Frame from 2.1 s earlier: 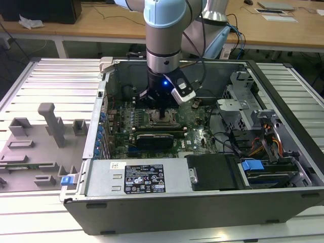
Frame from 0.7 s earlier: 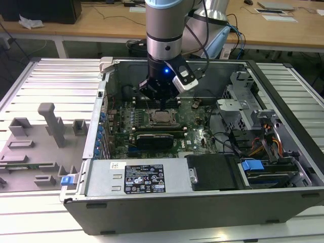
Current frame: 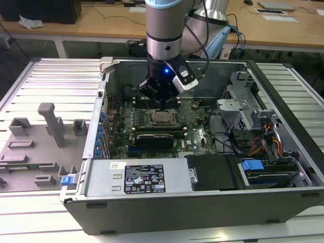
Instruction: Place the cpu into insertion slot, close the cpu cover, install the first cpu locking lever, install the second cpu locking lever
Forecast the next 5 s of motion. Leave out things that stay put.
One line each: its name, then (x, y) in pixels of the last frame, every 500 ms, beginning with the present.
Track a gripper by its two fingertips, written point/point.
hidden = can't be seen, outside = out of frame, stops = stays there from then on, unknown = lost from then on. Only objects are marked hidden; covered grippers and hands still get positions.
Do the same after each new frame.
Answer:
gripper: (163, 108)/(163, 108) (163, 108)/(163, 108) (163, 107)/(163, 107) (158, 107)/(158, 107) (152, 107)/(152, 107) (150, 106)/(150, 106) (150, 105)/(150, 105) (145, 105)/(145, 105) (143, 103)/(142, 103) (140, 98)/(140, 98) (139, 95)/(139, 95)

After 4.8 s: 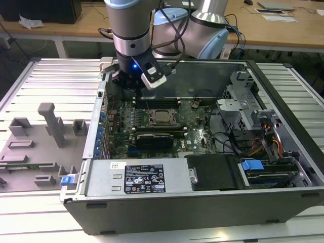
metal CPU locking lever: (147, 105) (147, 105) (148, 104) (149, 104) (154, 105) (159, 105) stops
gripper: (139, 96)/(139, 96) (139, 95)/(139, 95) (141, 95)/(141, 95) (149, 95)/(149, 95) (160, 95)/(160, 95) (163, 96)/(163, 96) (164, 97)/(164, 97) (164, 98)/(164, 98) stops

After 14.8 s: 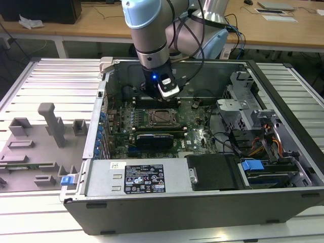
gripper: (166, 105)/(166, 105) (168, 106)/(167, 106) (168, 107)/(168, 107) (168, 107)/(168, 107) (168, 108)/(168, 108) (168, 106)/(168, 106) (168, 106)/(168, 106) (166, 107)/(165, 107) (165, 107)/(165, 107) (166, 111)/(166, 111) (166, 112)/(166, 112)

